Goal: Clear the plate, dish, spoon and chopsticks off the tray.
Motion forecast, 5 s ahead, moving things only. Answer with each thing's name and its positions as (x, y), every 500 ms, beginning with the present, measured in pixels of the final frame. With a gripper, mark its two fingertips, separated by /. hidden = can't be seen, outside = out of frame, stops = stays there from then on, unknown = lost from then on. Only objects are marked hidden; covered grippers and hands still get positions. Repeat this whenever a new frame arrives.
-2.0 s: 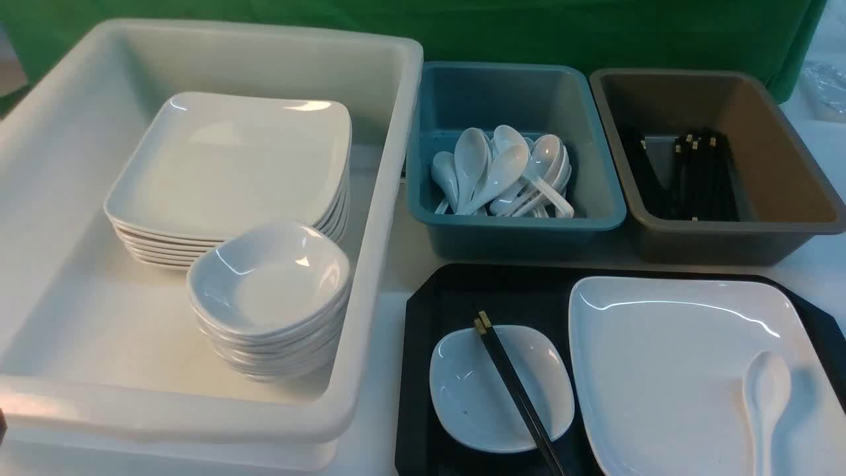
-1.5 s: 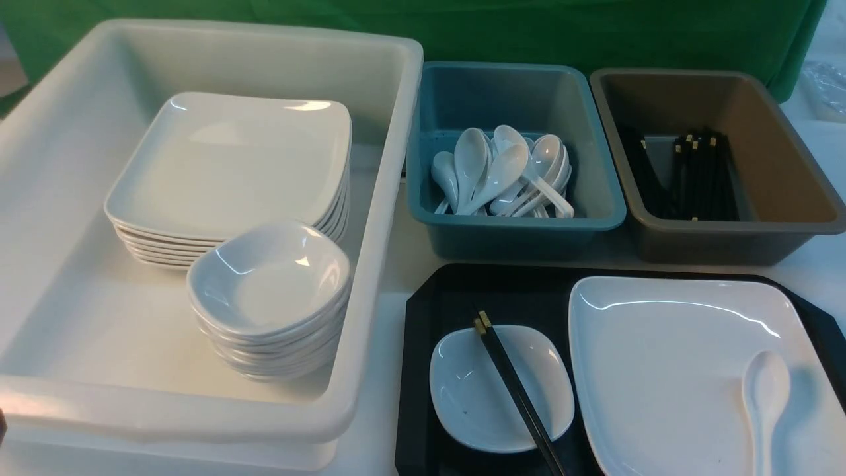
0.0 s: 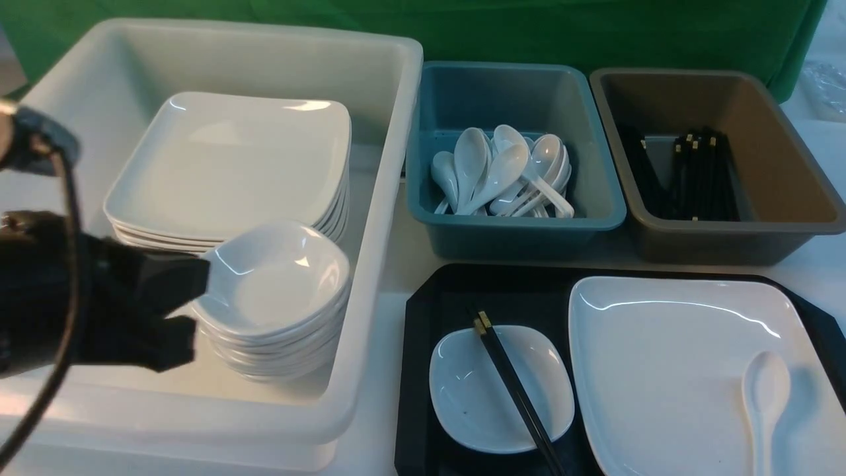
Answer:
white soup spoon: (767, 410) (767, 410) (767, 410) (755, 408) (744, 406) (749, 401) (729, 335) (583, 46) (514, 161) (502, 161) (502, 161)
robot's left gripper: (192, 274)/(192, 274) (270, 265)/(271, 265) (239, 224)/(240, 225) (194, 235)/(195, 236) (196, 243)/(197, 243) (197, 244)/(197, 245) (195, 232)/(196, 233) (185, 175)/(186, 176) (194, 213)/(195, 214) (194, 241)/(195, 241) (195, 243)/(196, 244)
robot's right gripper: outside outside (804, 445)/(836, 442) (738, 446)/(794, 451) (743, 459)/(770, 461) (740, 465)/(776, 466) (748, 413)/(765, 411) (563, 75)/(579, 75) (568, 129)/(596, 122) (704, 414)/(724, 397) outside/(667, 458)

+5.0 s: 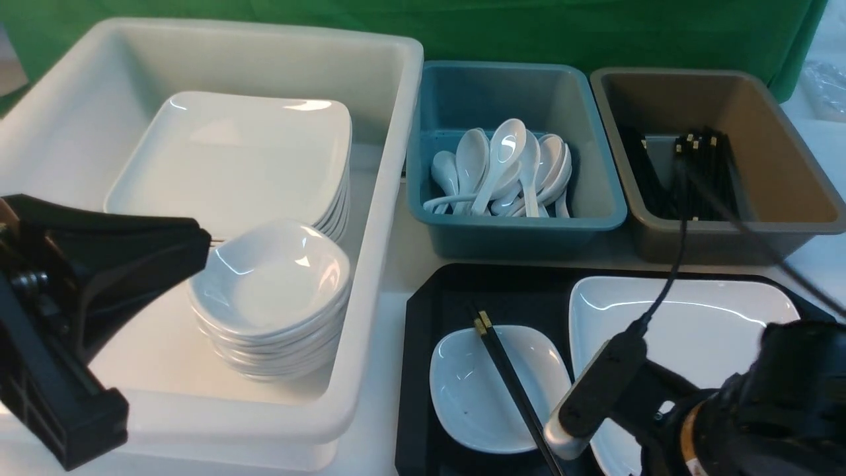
black chopsticks with gold ends: (520, 394) (520, 394) (520, 394) (520, 394) (576, 314) (647, 213) (718, 112) (664, 172) stops
robot's left gripper: (195, 243)/(196, 244) (199, 256)/(200, 257) (199, 258)/(200, 259) (202, 268)/(203, 269) (203, 275)/(204, 276) (203, 269)/(203, 270) (202, 210)/(202, 211) (202, 210)/(203, 210) (207, 232)/(208, 233) (212, 238)/(213, 239) (212, 239)/(213, 240)
robot's right gripper: outside/(667, 458) outside/(652, 442) (606, 433)/(656, 382) (489, 390)/(543, 365) (489, 396)/(521, 382) (553, 301)/(565, 295) (702, 38)/(712, 43) (704, 61)/(738, 72) (653, 344)/(683, 326) outside/(633, 436) (577, 466)/(624, 431)

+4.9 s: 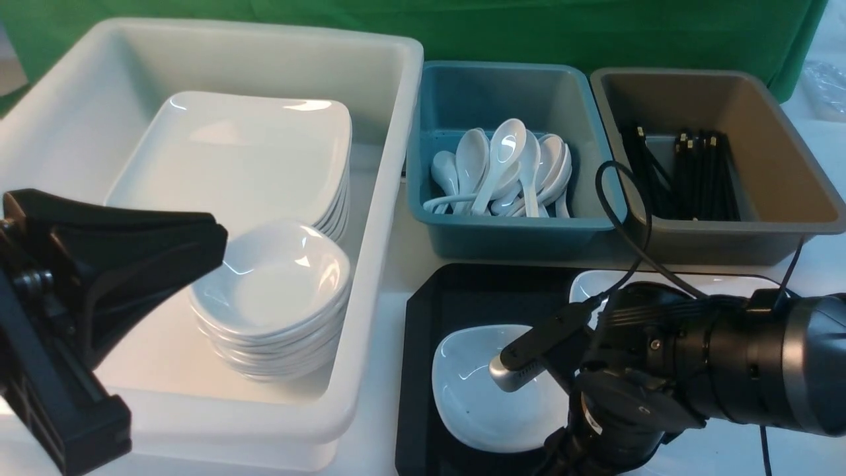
white square plate: (705, 378) (705, 378) (691, 356) (677, 333) (560, 237) (309, 35) (184, 86) (209, 118) (225, 145) (229, 161) (229, 161)
robot's left gripper: (212, 239)/(213, 240) (212, 239)/(213, 240) (212, 239)/(213, 240) (211, 239)/(212, 239) (65, 167)/(66, 168) outside outside outside outside outside (153, 304)/(154, 305)
robot's right gripper: (578, 471)/(625, 436) (581, 466)/(627, 433) outside/(634, 465) (635, 369)/(641, 363) (579, 263)/(586, 256) (255, 85)/(256, 74) (242, 160)/(242, 154) (270, 194)/(269, 188) (278, 189)/(273, 153) (304, 142)/(307, 93) (521, 34)/(524, 31)

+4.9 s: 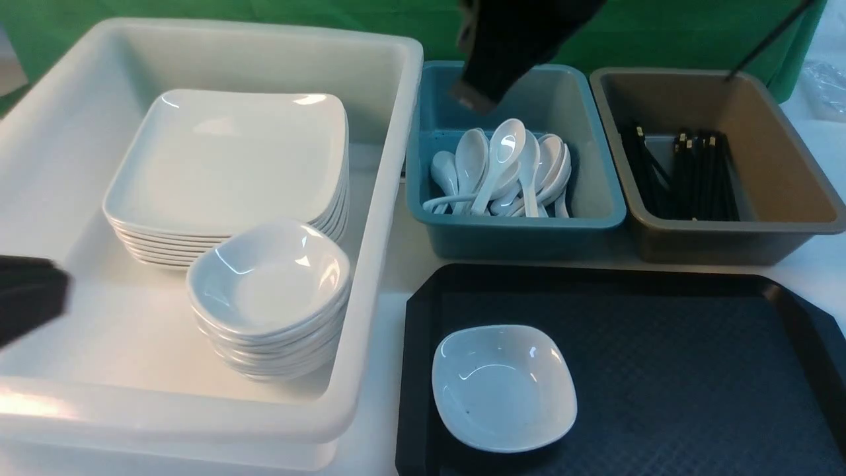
small white dish: (504, 387) (504, 387) (504, 387) (504, 387) (506, 381) (522, 285) (334, 253) (254, 261) (267, 271) stops
robot's left gripper: (22, 282)/(23, 282) (377, 399)/(377, 400) (508, 428)/(514, 462) (519, 406)/(524, 452) (519, 438)/(522, 459) (580, 354)/(581, 358) (283, 281)/(284, 284) (287, 296)/(289, 299) (279, 260)/(317, 315) (281, 231)/(291, 240) (275, 363)/(276, 364)
robot's right gripper: (468, 50)/(474, 40) (821, 273)/(825, 270) outside outside outside outside outside outside outside outside outside

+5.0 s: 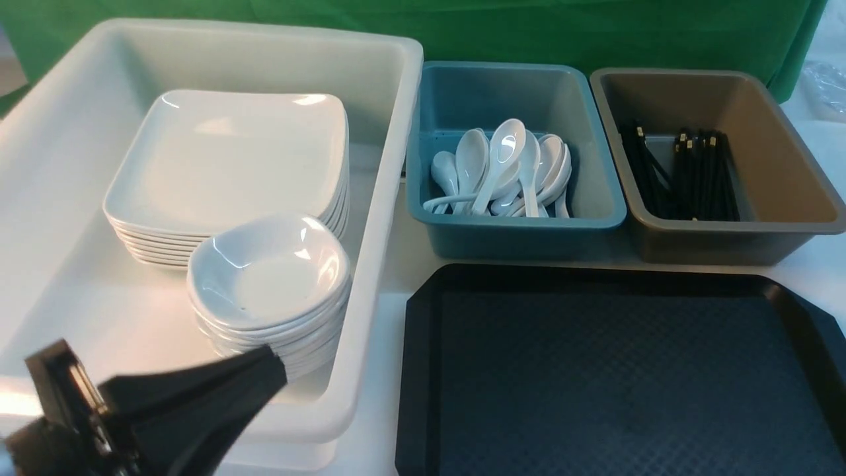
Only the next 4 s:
robot's left gripper: (275, 363)/(276, 364) (277, 450)/(278, 451) (276, 466)/(277, 467) (276, 466)/(277, 467) (268, 443)/(270, 445) outside outside stops

